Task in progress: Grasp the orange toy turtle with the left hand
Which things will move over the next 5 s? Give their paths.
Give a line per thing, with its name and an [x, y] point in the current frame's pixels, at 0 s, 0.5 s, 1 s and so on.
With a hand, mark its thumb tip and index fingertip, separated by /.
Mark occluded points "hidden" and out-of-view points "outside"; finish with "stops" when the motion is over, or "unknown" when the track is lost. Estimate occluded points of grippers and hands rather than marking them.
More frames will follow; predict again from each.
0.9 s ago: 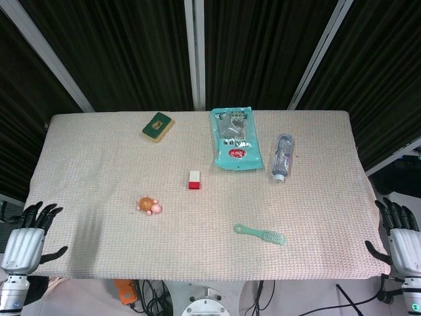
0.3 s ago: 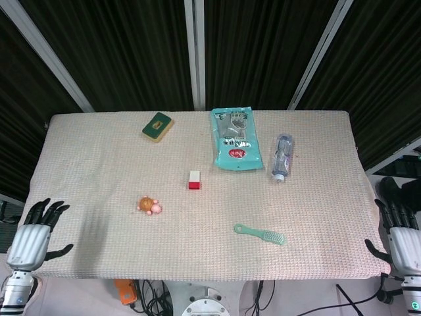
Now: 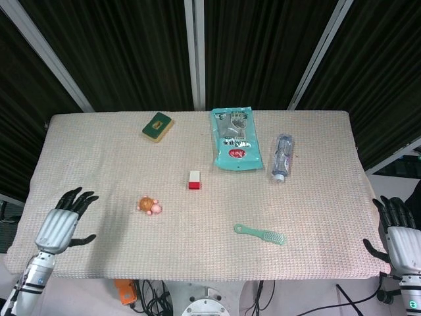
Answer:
left robot hand: [95, 236]/[98, 197] [133, 222]/[141, 190] [141, 217]/[149, 192] [143, 213]/[150, 195] [144, 211]/[148, 198] [145, 213]/[148, 199] [146, 216]/[150, 199] [147, 216]/[145, 206] [148, 216]/[146, 207] [147, 219]/[152, 200] [146, 215]/[145, 207]
right robot hand: [364, 240]/[374, 199] [367, 240]/[376, 200] [371, 240]/[382, 199] [371, 240]/[382, 200] stops

